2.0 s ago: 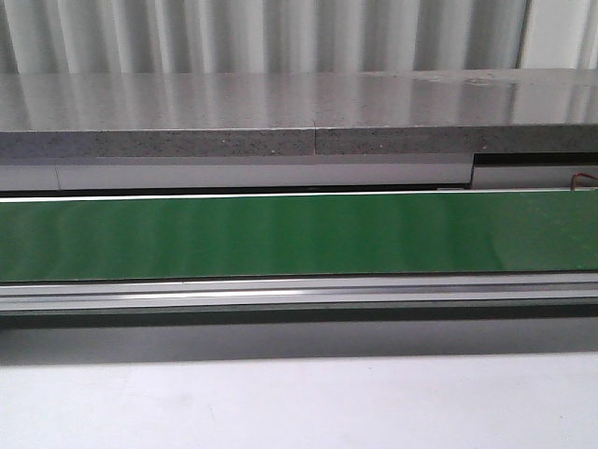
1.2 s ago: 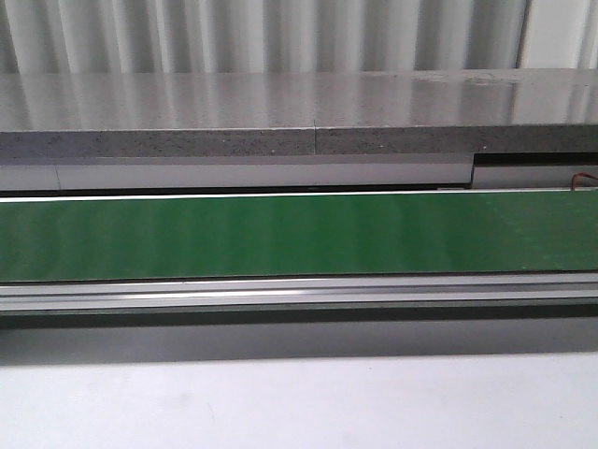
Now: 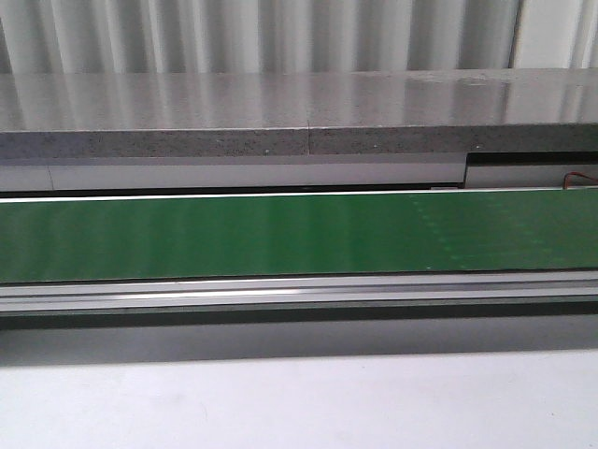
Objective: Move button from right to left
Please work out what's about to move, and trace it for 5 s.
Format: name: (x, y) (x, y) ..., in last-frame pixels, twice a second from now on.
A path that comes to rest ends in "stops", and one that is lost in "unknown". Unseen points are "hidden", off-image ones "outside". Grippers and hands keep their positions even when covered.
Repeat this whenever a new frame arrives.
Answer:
push button with yellow cap and blue base: hidden hidden hidden hidden (585, 198) (572, 208) (549, 211) (518, 212) (487, 213) (456, 214) (424, 214)

